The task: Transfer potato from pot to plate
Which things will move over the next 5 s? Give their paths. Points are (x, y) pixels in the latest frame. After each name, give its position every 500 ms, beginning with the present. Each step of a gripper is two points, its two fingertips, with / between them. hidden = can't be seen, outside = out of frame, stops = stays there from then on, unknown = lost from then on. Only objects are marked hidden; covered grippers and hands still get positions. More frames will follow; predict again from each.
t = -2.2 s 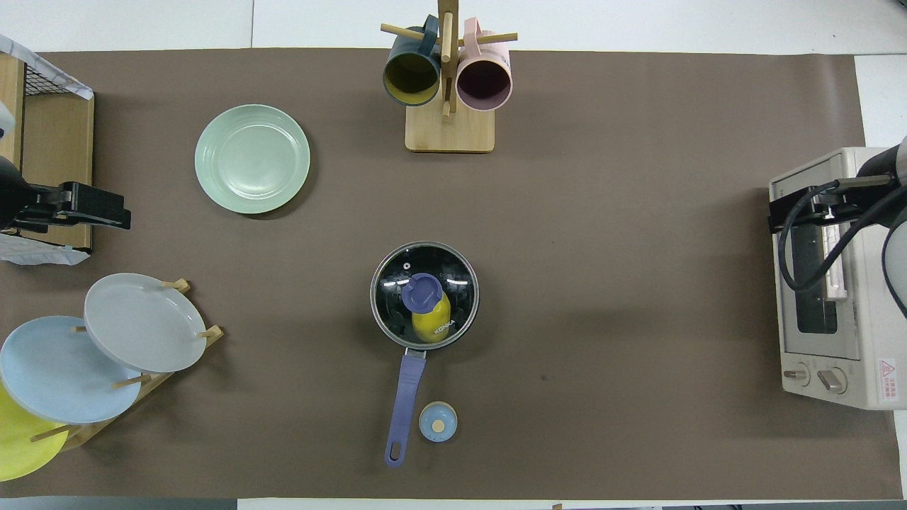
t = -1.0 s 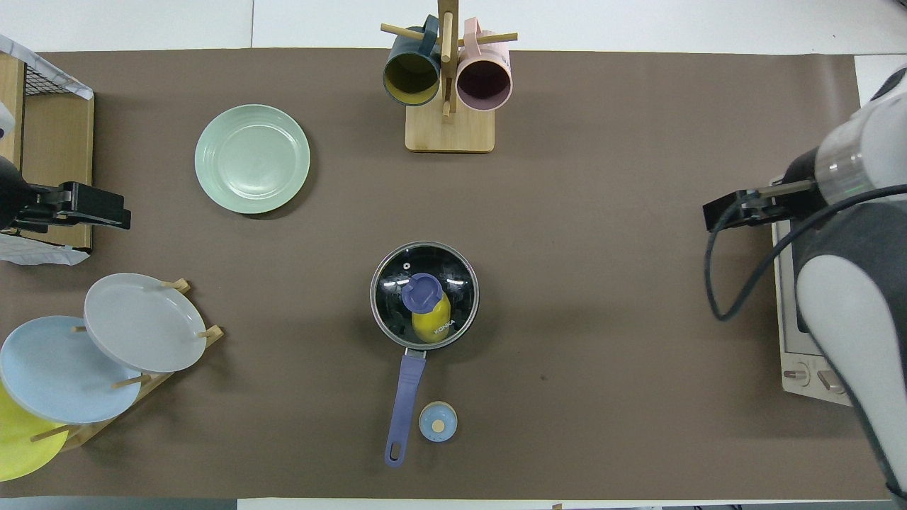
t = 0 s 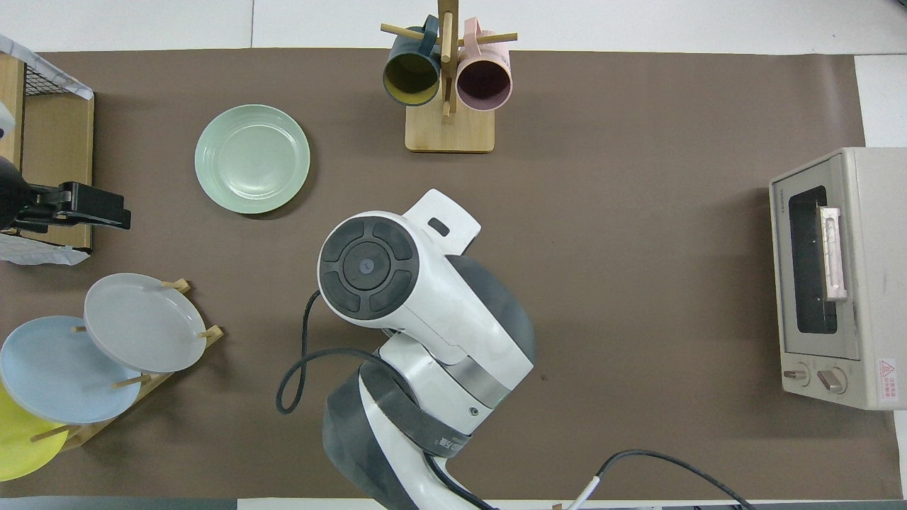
glass lid with blue knob: hidden hidden hidden hidden hidden (424, 295) (424, 295) (433, 283) (522, 218) (626, 201) (672, 205)
robot's left gripper: (119, 218)/(41, 222) (119, 218)/(41, 222) (119, 219)/(41, 223) (118, 220)/(40, 224) (117, 220)/(39, 224) (117, 220)/(39, 224) (117, 219)/(39, 224) (116, 219)/(38, 224) (116, 215)/(37, 220) (208, 221)/(131, 229) (360, 264)/(293, 274)
robot's right gripper: (453, 275)/(391, 282) (446, 264)/(387, 270) (452, 276)/(396, 282) (452, 279)/(397, 285) (447, 282)/(397, 289) (444, 283)/(401, 289) (442, 283)/(404, 289) (444, 275)/(404, 281) (536, 201)/(496, 211) (664, 175)/(629, 188) (689, 193)/(656, 203)

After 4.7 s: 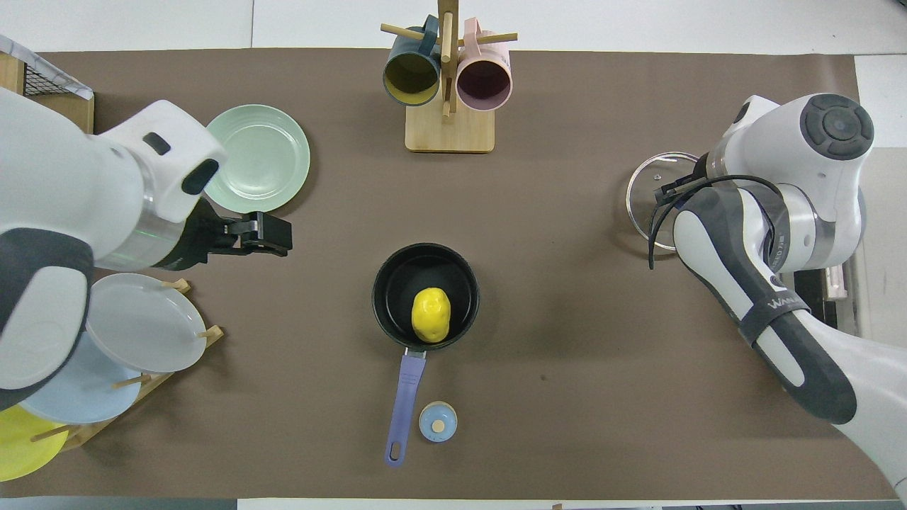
yellow potato: (431, 315) (431, 315) (431, 315) (431, 315) (431, 315) (431, 315) (431, 315) (430, 314) (406, 298) (306, 235) (233, 182)
robot's left gripper: (277, 243)/(204, 251) (396, 293)/(332, 300) (428, 303)/(369, 309) (435, 291)/(380, 298) (445, 295)/(393, 302) (452, 305)/(401, 312) (444, 307)/(409, 312) (442, 306)/(410, 311) (431, 292)/(396, 298) (312, 215)/(271, 222) (247, 164)/(210, 167)
robot's right gripper: (694, 185)/(661, 196) (687, 192)/(655, 203) (703, 184)/(654, 199) (761, 204)/(702, 219) (807, 238)/(739, 253) (815, 223)/(744, 234) (829, 221)/(757, 229) (831, 217)/(758, 225) (841, 216)/(767, 224) stops

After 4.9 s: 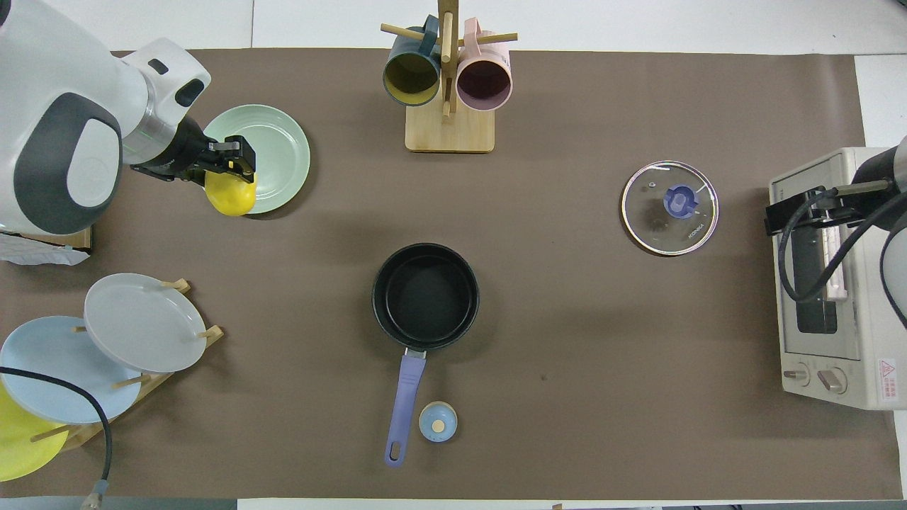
yellow potato: (230, 187) (244, 166) (251, 171) stops
robot's left gripper: (246, 173)/(207, 178) (257, 155)/(223, 157) (263, 165)/(231, 165) (265, 163)/(217, 162) (187, 151)/(127, 154) (99, 178)/(20, 184) (98, 228)/(21, 236) stops

